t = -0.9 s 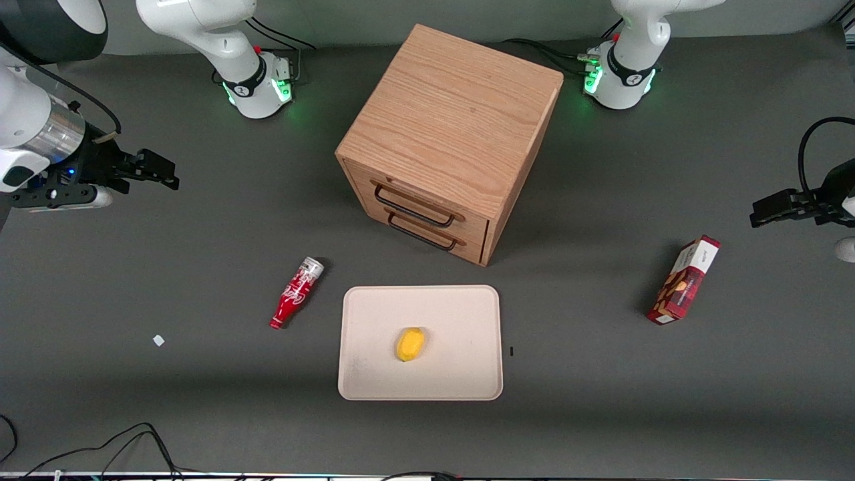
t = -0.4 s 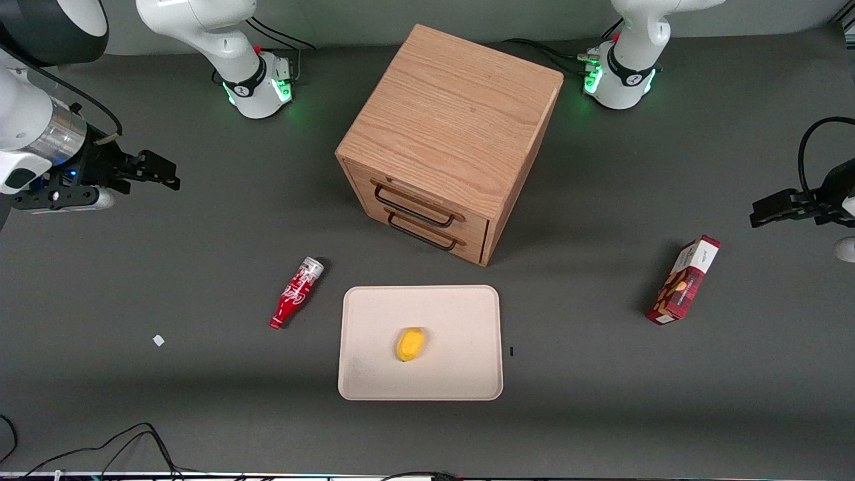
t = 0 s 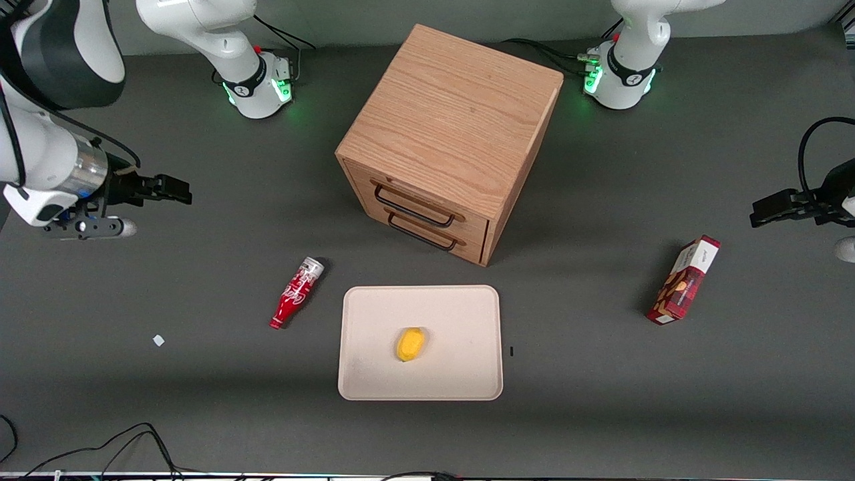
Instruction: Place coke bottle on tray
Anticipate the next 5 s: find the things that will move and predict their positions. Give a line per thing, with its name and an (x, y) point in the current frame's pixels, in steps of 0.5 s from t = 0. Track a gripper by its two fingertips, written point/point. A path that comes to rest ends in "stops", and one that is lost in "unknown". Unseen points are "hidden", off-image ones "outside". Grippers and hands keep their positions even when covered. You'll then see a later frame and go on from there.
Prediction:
red coke bottle: (297, 293) (297, 293) (297, 293) (297, 293) (297, 293) (297, 293) (297, 294) (296, 294) (286, 298) (290, 305) (294, 312)
gripper: (145, 202)/(190, 200) (199, 237)/(238, 243) (243, 257)/(276, 269) (284, 275)/(315, 289) (288, 278)/(318, 291) (289, 279)/(319, 292) (290, 280)/(318, 292) (296, 283)/(314, 291) (280, 284)/(298, 292) (233, 241)/(256, 250) (231, 252)/(255, 261)

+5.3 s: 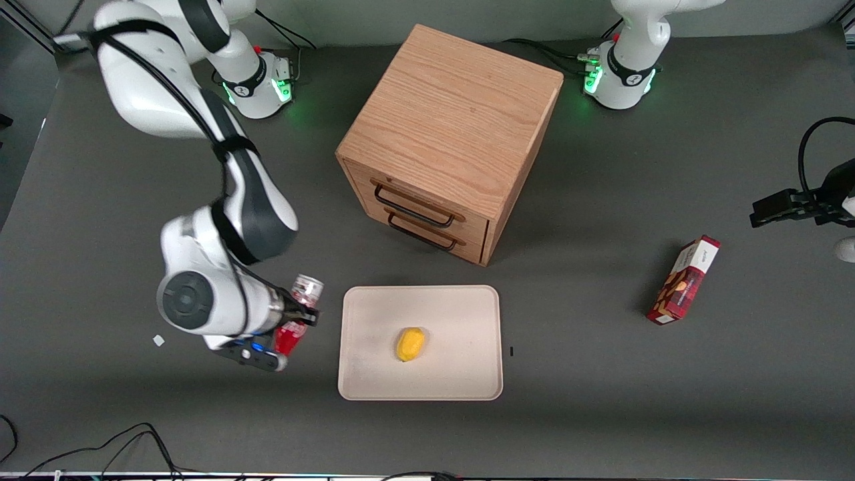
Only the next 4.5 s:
red coke bottle: (297, 317) (340, 340) (354, 345) (357, 346) (360, 345) stops
gripper: (291, 306)/(313, 313) (339, 328)/(360, 329) (347, 333)/(368, 334) (349, 336)/(369, 336) (340, 337)/(376, 338) (340, 337)/(376, 338) (340, 338)/(376, 338) (334, 336)/(371, 338) (276, 297)/(319, 301) (192, 236)/(238, 235)

